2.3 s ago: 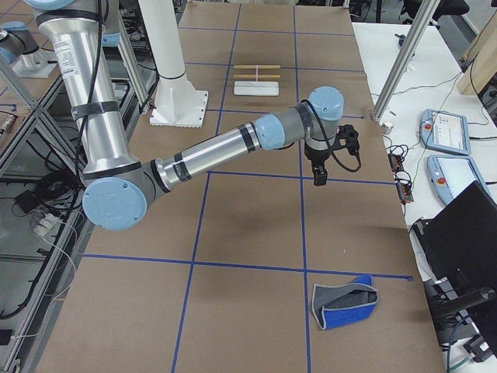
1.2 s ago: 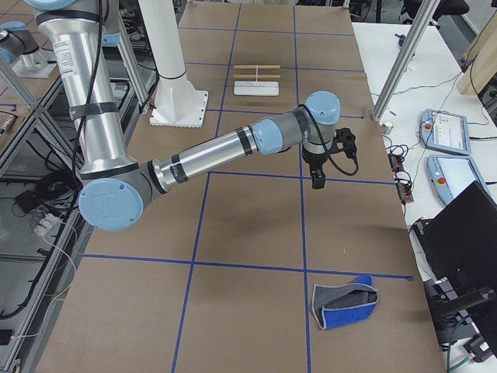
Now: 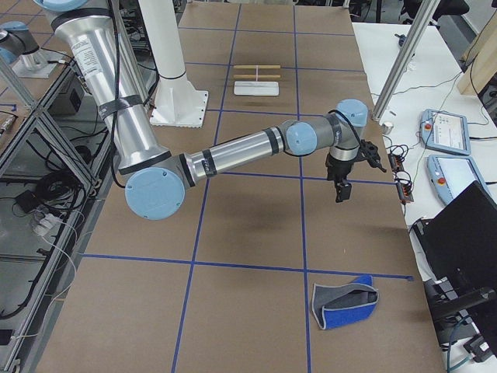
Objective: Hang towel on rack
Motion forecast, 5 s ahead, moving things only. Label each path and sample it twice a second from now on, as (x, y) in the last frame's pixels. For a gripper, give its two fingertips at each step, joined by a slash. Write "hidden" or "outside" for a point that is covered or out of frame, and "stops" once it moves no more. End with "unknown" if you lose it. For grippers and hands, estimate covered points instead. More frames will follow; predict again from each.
blue and grey towel: (345, 303) (345, 303) (345, 303) (345, 303) (345, 303) (345, 303) (345, 302) (342, 269) (337, 217) (331, 166) (321, 125)
robot's left gripper: outside/(293, 1) outside/(293, 2) outside/(294, 2) outside/(294, 2) outside/(294, 2) outside/(294, 2) outside/(294, 2) outside/(294, 1) outside/(296, 1) (298, 6)/(300, 8) (297, 22)/(303, 21)
robot's right gripper: (331, 182)/(339, 202) (343, 221)/(352, 241) (346, 252)/(354, 271) (352, 272)/(358, 289) (349, 275)/(354, 291) (340, 283)/(345, 298) (340, 290)/(341, 294) (348, 284)/(348, 285) (365, 231)/(365, 231) (345, 154)/(345, 154) (321, 99)/(321, 100)

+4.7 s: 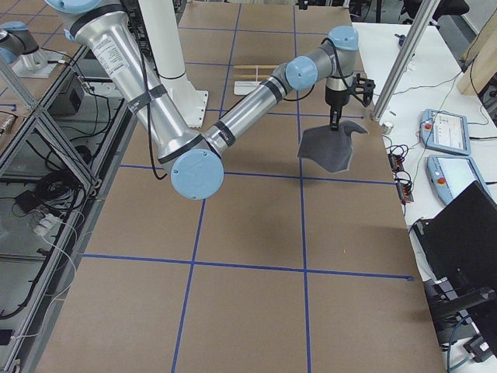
blue and grey towel: (329, 145) (316, 112) (303, 78) (303, 65) (306, 58) (310, 50) (310, 50) (304, 55) (294, 62) (285, 69) (271, 77)
robot's left gripper: (299, 10)/(303, 11) (295, 27)/(302, 26) (293, 41)/(305, 38) (292, 51)/(309, 45) (286, 56)/(304, 50) (286, 57)/(303, 52) (291, 56)/(294, 55) (293, 55)/(293, 55) (295, 53)/(295, 53) (284, 54)/(284, 54) (274, 59)/(274, 59)
robot's right gripper: (334, 130)/(334, 130) (314, 84)/(314, 84) (303, 59)/(303, 59) (304, 44)/(304, 44) (310, 35)/(310, 35) (311, 33)/(311, 34) (311, 33)/(311, 33) (311, 39)/(308, 43) (311, 44)/(302, 59) (314, 43)/(304, 60) (312, 54)/(304, 72)

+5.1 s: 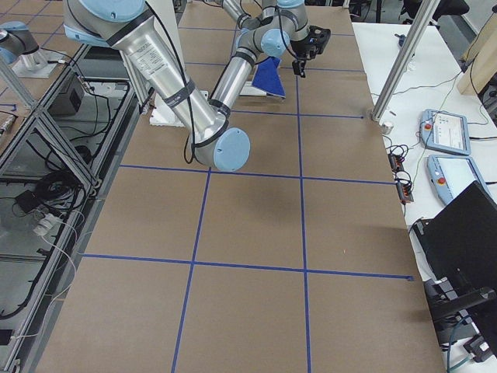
blue and grey towel: (268, 78) (265, 79) (264, 73) (263, 67) (262, 67) (261, 70) stops
robot's left gripper: (271, 60)/(271, 60) (263, 59)/(263, 58) (261, 53)/(261, 53) (263, 48)/(263, 48) (263, 47)/(263, 47) (263, 49)/(263, 48) (267, 47)/(267, 40) (283, 36)/(284, 29) (297, 22)/(300, 17) (306, 8)/(307, 9) outside/(306, 1)
robot's right gripper: (312, 59)/(303, 77) (311, 82)/(304, 99) (311, 85)/(305, 102) (311, 87)/(304, 105) (311, 87)/(304, 105) (310, 83)/(304, 101) (310, 85)/(304, 103) (312, 99)/(306, 117) (313, 121)/(309, 140) (310, 143)/(308, 163) (308, 165)/(308, 187)

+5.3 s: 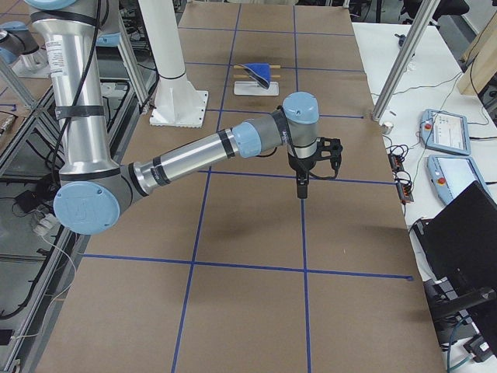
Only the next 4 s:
robot's right gripper: (303, 173)/(303, 197) (292, 184)/(292, 208) (285, 192)/(284, 216) (283, 191)/(283, 215) (286, 187)/(286, 212) (291, 190)/(291, 214) stops

